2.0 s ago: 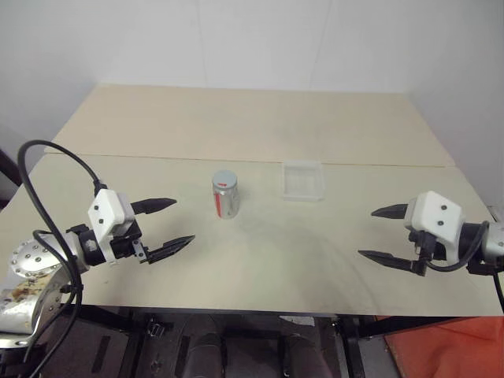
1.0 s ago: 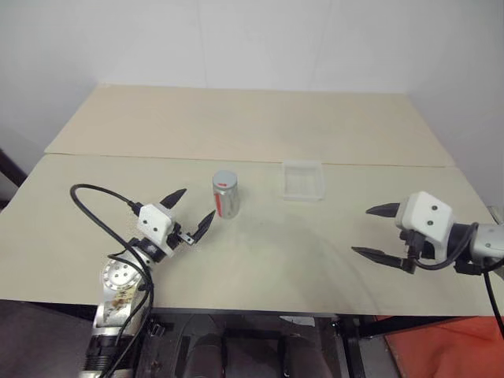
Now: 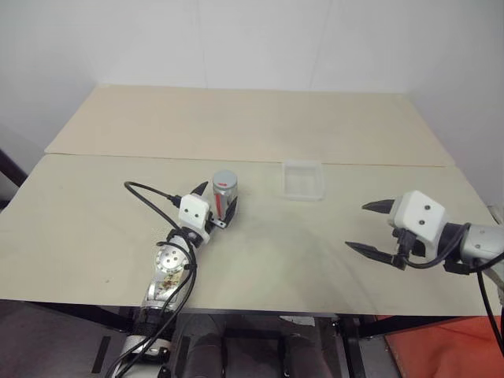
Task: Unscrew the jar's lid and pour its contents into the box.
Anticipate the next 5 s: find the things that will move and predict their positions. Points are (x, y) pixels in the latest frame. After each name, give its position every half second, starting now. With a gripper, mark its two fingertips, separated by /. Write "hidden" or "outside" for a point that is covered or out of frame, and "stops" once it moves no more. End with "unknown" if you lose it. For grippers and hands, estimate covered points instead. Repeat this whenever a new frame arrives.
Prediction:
silver jar with red stripe: (226, 197) (226, 197) (231, 197) (235, 187) (245, 195) (248, 196) (251, 200) (252, 200) (251, 200) (252, 204) (254, 211)
grey lid with red arrow: (225, 179) (225, 179) (232, 180) (233, 170) (243, 178) (247, 180) (251, 184) (252, 184) (251, 184) (252, 188) (254, 195)
left gripper: (209, 181)/(238, 196) (215, 182)/(243, 197) (223, 187)/(241, 192) (224, 181)/(247, 186) (234, 187)/(255, 200) (237, 188)/(258, 203) (240, 191)/(261, 207) (241, 191)/(261, 208) (240, 191)/(261, 208) (241, 196)/(262, 213) (243, 201)/(264, 219)
right gripper: (361, 207)/(345, 242) (361, 209)/(345, 243) (361, 209)/(345, 243) (317, 176)/(294, 208) (264, 165)/(237, 194) (254, 164)/(228, 191) (254, 161)/(228, 186) (254, 165)/(228, 189) (251, 169)/(231, 189) (247, 176)/(235, 199) (240, 187)/(241, 212)

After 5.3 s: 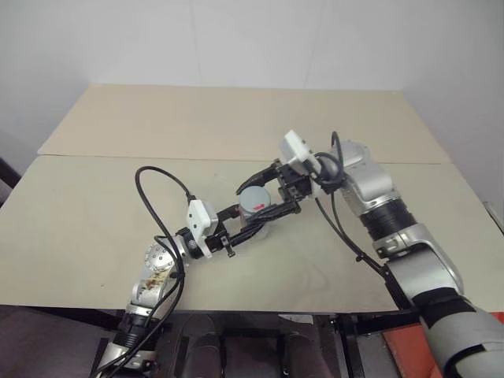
silver jar with red stripe: (254, 215) (257, 206) (252, 197) (251, 194) (251, 194) (254, 201) (256, 208) (257, 213) (260, 213) (260, 210) (258, 205)
grey lid with red arrow: (255, 199) (258, 190) (253, 181) (251, 177) (251, 177) (254, 185) (256, 192) (258, 197) (261, 197) (261, 194) (258, 189)
left gripper: (244, 205)/(265, 223) (247, 195)/(268, 213) (242, 187)/(264, 202) (239, 185)/(261, 202) (239, 185)/(261, 202) (242, 191)/(264, 209) (245, 197)/(267, 216) (247, 201)/(269, 221) (250, 201)/(271, 222) (249, 199)/(270, 219) (247, 196)/(267, 215)
right gripper: (236, 193)/(245, 220) (249, 169)/(241, 201) (267, 148)/(238, 178) (261, 162)/(230, 185) (257, 163)/(232, 180) (252, 171)/(239, 193) (248, 179)/(246, 206) (244, 184)/(254, 216) (254, 182)/(266, 221) (259, 175)/(260, 213) (261, 165)/(243, 197)

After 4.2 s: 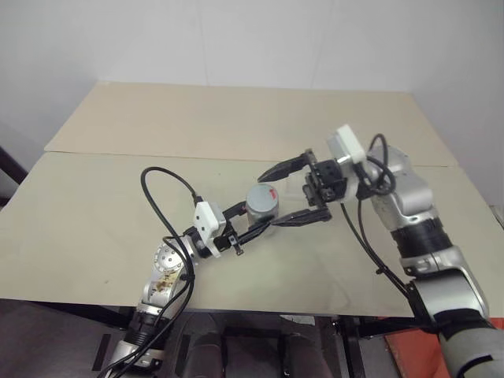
silver jar with red stripe: (261, 213) (259, 208) (257, 203) (253, 202) (250, 201) (245, 198) stops
grey lid with red arrow: (262, 197) (260, 192) (257, 187) (253, 186) (250, 185) (244, 183) stops
left gripper: (251, 202)/(272, 222) (248, 198)/(269, 217) (245, 194)/(266, 213) (242, 194)/(263, 211) (238, 192)/(260, 207) (233, 191)/(255, 203) (232, 191)/(256, 202) (233, 191)/(255, 204) stops
right gripper: (257, 180)/(270, 223) (260, 171)/(253, 207) (262, 162)/(236, 191) (262, 162)/(232, 191) (268, 167)/(241, 198) (275, 170)/(249, 201) (275, 174)/(252, 209) (247, 158)/(220, 190) (249, 158)/(223, 187) (256, 164)/(230, 193) (259, 168)/(234, 198)

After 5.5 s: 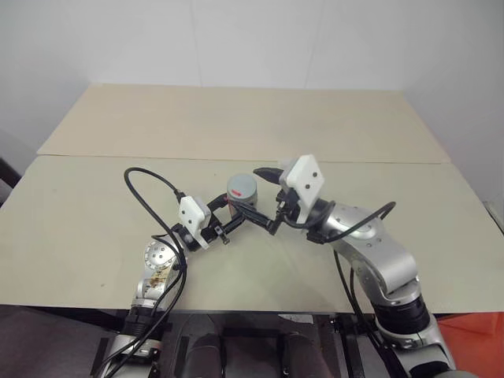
silver jar with red stripe: (243, 202) (243, 202) (243, 202) (243, 201) (245, 202) (243, 195) (255, 170) (267, 146) (284, 130) (286, 123) (288, 117)
grey lid with red arrow: (242, 187) (242, 187) (243, 187) (243, 185) (269, 158) (343, 231) (343, 235) (343, 240) stops
left gripper: (232, 194)/(252, 209) (232, 194)/(252, 209) (232, 195)/(253, 209) (232, 192)/(254, 207) (234, 195)/(257, 206) (232, 187)/(254, 198) (246, 162)/(266, 175) (261, 136)/(277, 153) (278, 115)/(290, 139) (282, 105)/(291, 133) (285, 96)/(292, 127)
right gripper: (253, 171)/(228, 201) (250, 171)/(225, 199) (247, 174)/(229, 197) (247, 172)/(230, 194) (276, 146)/(256, 165) (347, 221)/(329, 232) (347, 208)/(323, 220) (347, 194)/(318, 208) (347, 186)/(315, 201) (352, 190)/(319, 205) (357, 193)/(322, 208)

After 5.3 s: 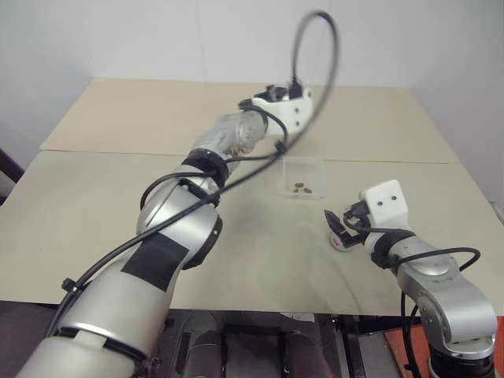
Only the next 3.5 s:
silver jar with red stripe: (290, 113) (261, 134) (234, 168) (229, 178) stops
left gripper: (287, 91)/(293, 123) (255, 123)/(269, 139) (224, 163)/(245, 166) (213, 176)/(242, 181) (214, 175)/(242, 185) (206, 185)/(231, 202) (195, 198)/(218, 222) (184, 211)/(205, 243)
right gripper: (360, 195)/(324, 209) (352, 193)/(318, 209) (343, 191)/(310, 208) (340, 193)/(308, 210) (337, 191)/(305, 208) (343, 201)/(317, 224) (351, 215)/(332, 245) (359, 229)/(347, 265)

